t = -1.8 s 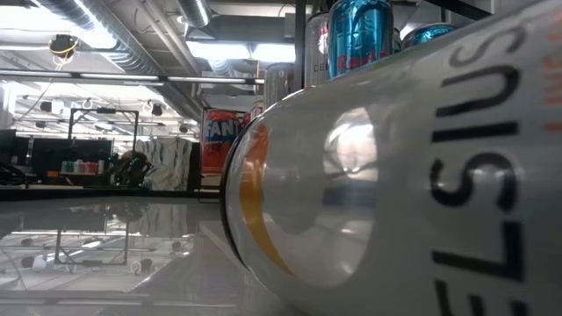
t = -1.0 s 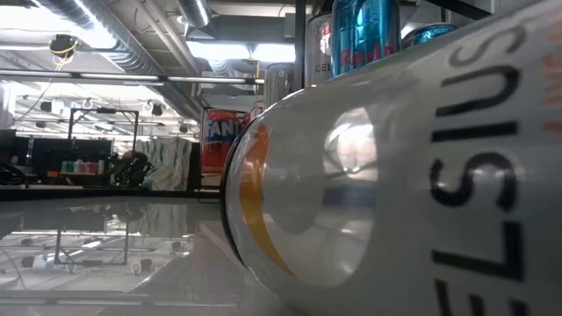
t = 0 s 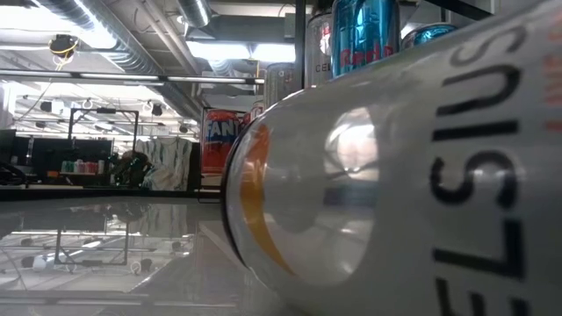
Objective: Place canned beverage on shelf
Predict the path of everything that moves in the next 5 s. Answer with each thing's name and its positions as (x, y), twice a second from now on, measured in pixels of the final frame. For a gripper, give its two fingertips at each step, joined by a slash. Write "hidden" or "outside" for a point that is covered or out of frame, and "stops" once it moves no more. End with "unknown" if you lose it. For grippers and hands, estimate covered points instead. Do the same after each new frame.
white Celsius can: (426, 180) (426, 180) (426, 180) (426, 180) (426, 180) (426, 180) (426, 180) (426, 180) (426, 180) (431, 186) (435, 192)
robot's right gripper: outside/(321, 13) outside outside outside outside outside outside/(499, 44) outside/(494, 148) outside/(477, 154) (474, 82)/(512, 220) (499, 146)/(516, 221)

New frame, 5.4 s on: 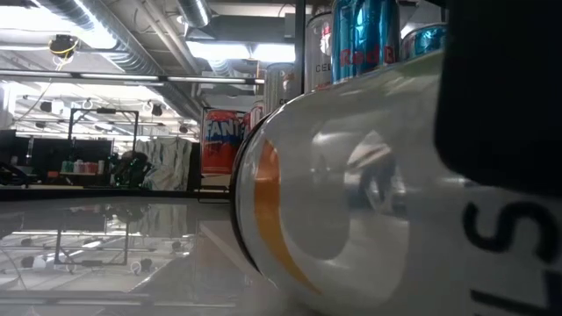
white Celsius can: (439, 197) (421, 172) (402, 146) (391, 143) (386, 160) (385, 181) (370, 185) (335, 173) (282, 159) (228, 152) (217, 149)
robot's right gripper: (490, 140)/(510, 218) (445, 86)/(485, 210) outside/(418, 134) outside/(380, 126) (286, 9)/(399, 157) (282, 124)/(405, 223) (255, 207)/(393, 259) (122, 139)/(275, 204) (43, 43)/(194, 131) outside/(137, 83) outside/(134, 78)

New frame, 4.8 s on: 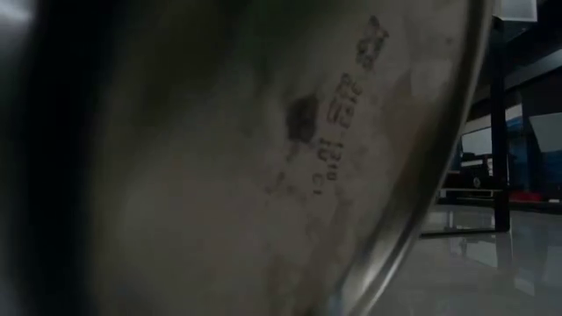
robot's left gripper: outside outside outside (66, 84)/outside (94, 86)/outside (112, 78)/outside (117, 80)/outside (102, 124)/outside (97, 120)/outside (86, 116)/outside (61, 102)/outside
robot's right gripper: outside/(135, 79) outside/(135, 79) outside/(134, 78) outside/(121, 68) outside/(121, 70) outside/(120, 69) outside/(120, 69) outside/(119, 70) outside/(118, 69) outside/(118, 69) outside/(112, 69)

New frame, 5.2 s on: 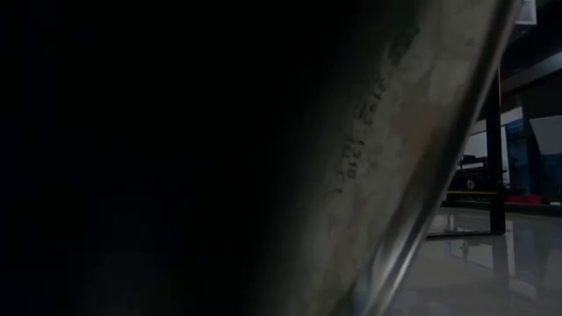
white Celsius can: (224, 149) (224, 149) (224, 149) (224, 149) (263, 123) hidden hidden hidden (90, 52) (69, 83) (48, 115)
robot's left gripper: (66, 102)/outside (68, 102)/outside (69, 101)/outside (69, 101)/outside (59, 100)/outside outside outside (56, 37)/outside (61, 47)/(49, 19) (37, 92)/(18, 81) (37, 98)/(13, 83)
robot's right gripper: outside/(111, 69) outside/(103, 68) outside/(104, 70) outside/(113, 79) outside/(124, 82) outside outside outside outside outside outside

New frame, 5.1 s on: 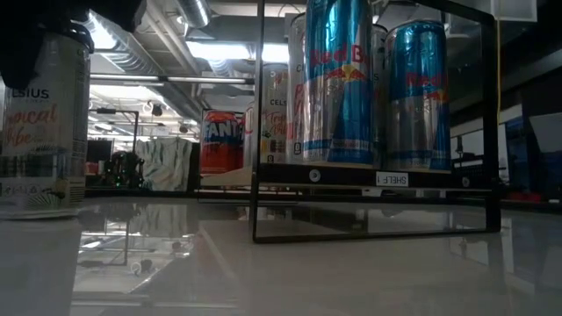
white Celsius can: (44, 121) (36, 121) (38, 120) (45, 121) (55, 123) (64, 124) (66, 125) (66, 125) (64, 125) (73, 123) (89, 121)
robot's left gripper: (38, 99)/(15, 84) (40, 100)/(10, 80) (31, 99)/outside (78, 62)/(34, 17) (83, 55)/(34, 6) (109, 60)/(72, 26) (118, 60)/(61, 27) (111, 70)/(58, 40) (98, 78)/(54, 53) (91, 74)/(73, 51) (79, 71)/(106, 53)

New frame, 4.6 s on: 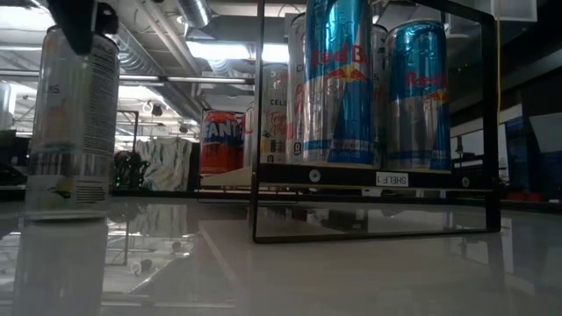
white Celsius can: (75, 123) (92, 121) (77, 121) (73, 121) (71, 121) (73, 121) (78, 122) (83, 122) stops
robot's left gripper: (88, 74)/(79, 51) (78, 69)/(112, 52) (49, 62)/(102, 54) (55, 66)/(108, 61) (54, 65)/(109, 62) (51, 64)/(116, 58) (55, 65)/(120, 59) (92, 80)/(148, 70) (120, 50)/(173, 32) (81, 27)/(147, 20) (70, 34)/(145, 32)
robot's right gripper: outside outside outside/(497, 3) outside/(492, 4) (507, 54)/(453, 74) (500, 58)/(448, 78) stops

